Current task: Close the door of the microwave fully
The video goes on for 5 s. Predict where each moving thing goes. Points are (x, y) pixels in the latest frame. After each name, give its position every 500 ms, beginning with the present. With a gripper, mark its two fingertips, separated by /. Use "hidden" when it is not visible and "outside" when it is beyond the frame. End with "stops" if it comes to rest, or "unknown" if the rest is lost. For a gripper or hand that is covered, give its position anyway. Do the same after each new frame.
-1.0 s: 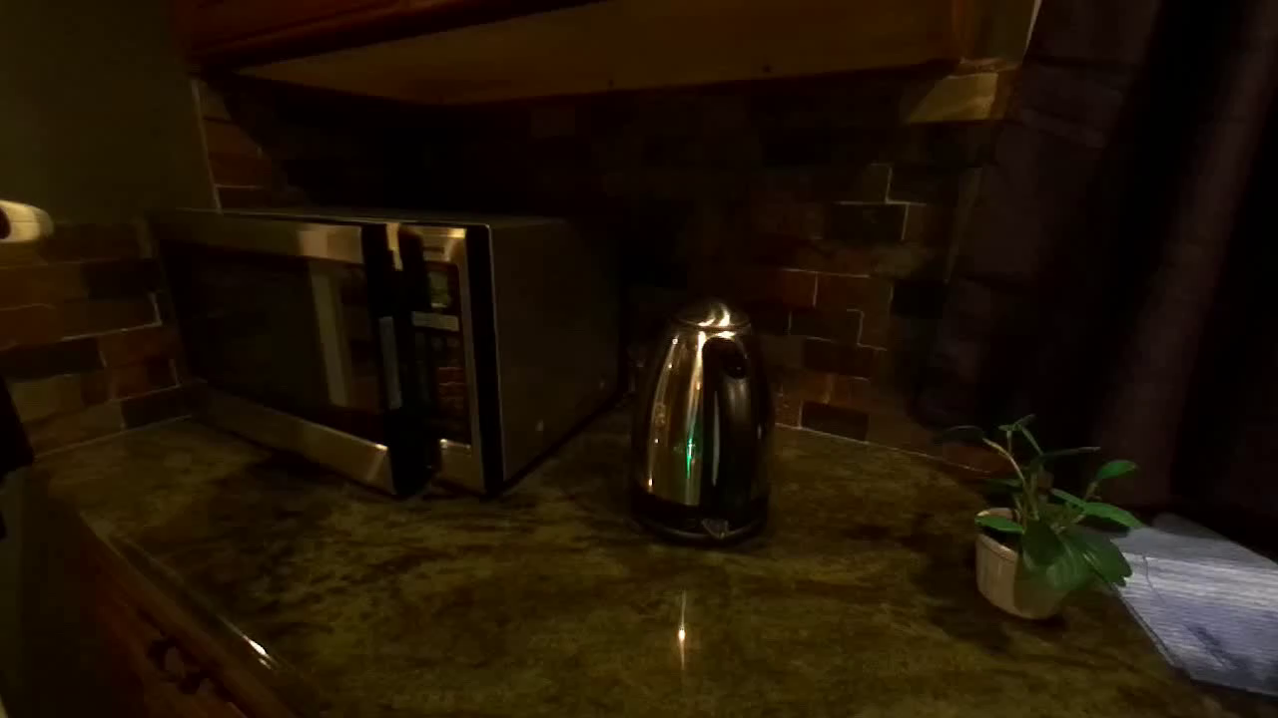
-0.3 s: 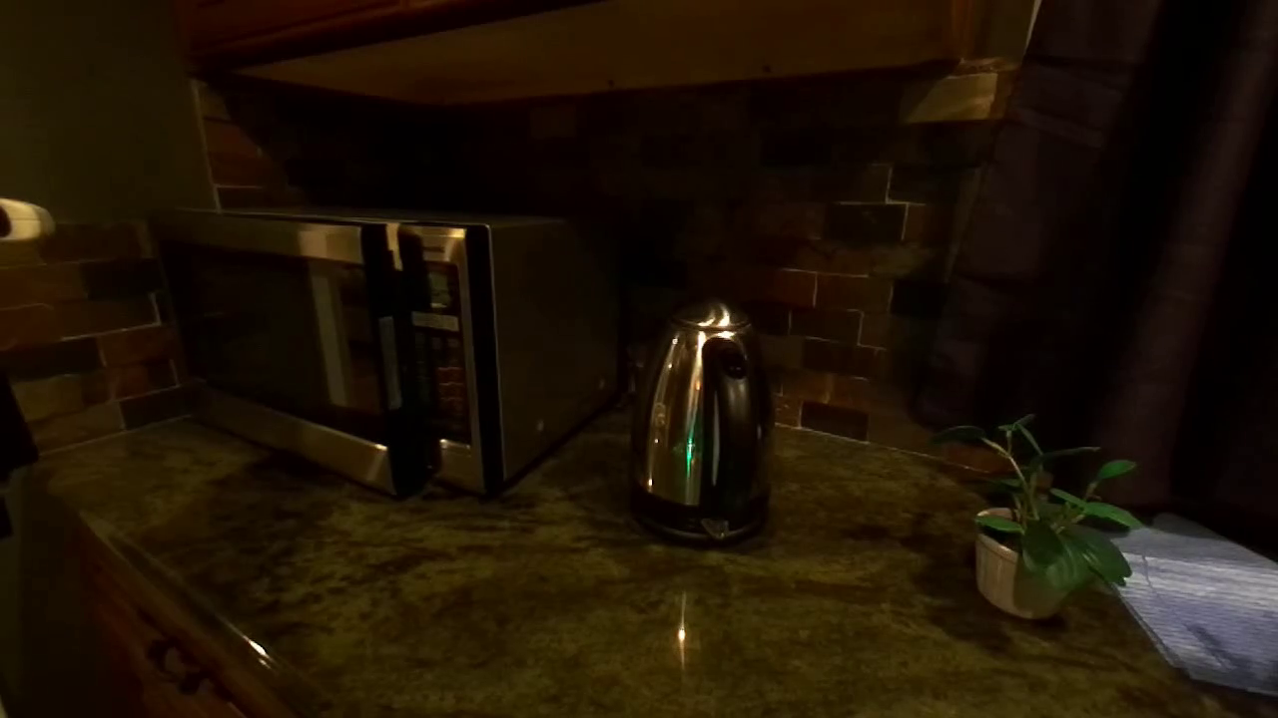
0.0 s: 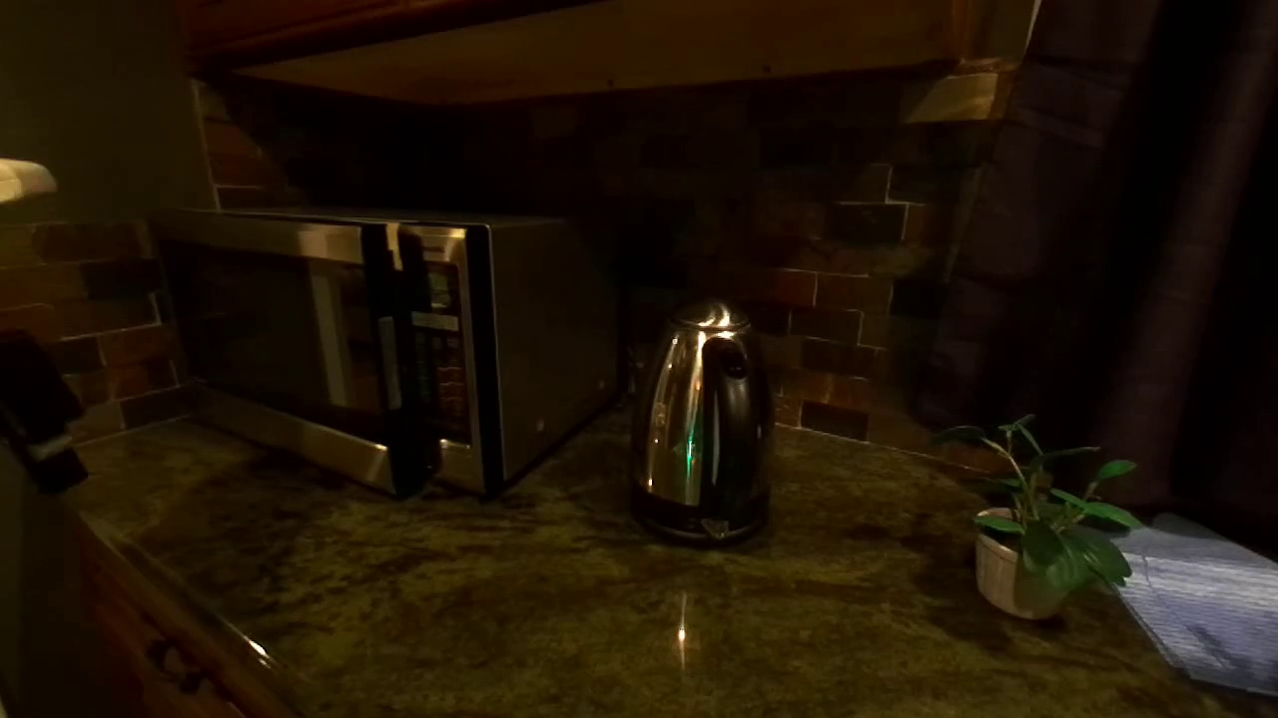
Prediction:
gripper: (62, 487)/outside (143, 430)/(111, 412) (255, 368)/(243, 363) (288, 316)/(288, 315) (325, 293)/(325, 293) (340, 277)/(340, 277) (367, 271)/(367, 271) (374, 269)/(373, 269) (392, 269)/(391, 269) (392, 284)/(392, 284) (344, 349)/(341, 349)

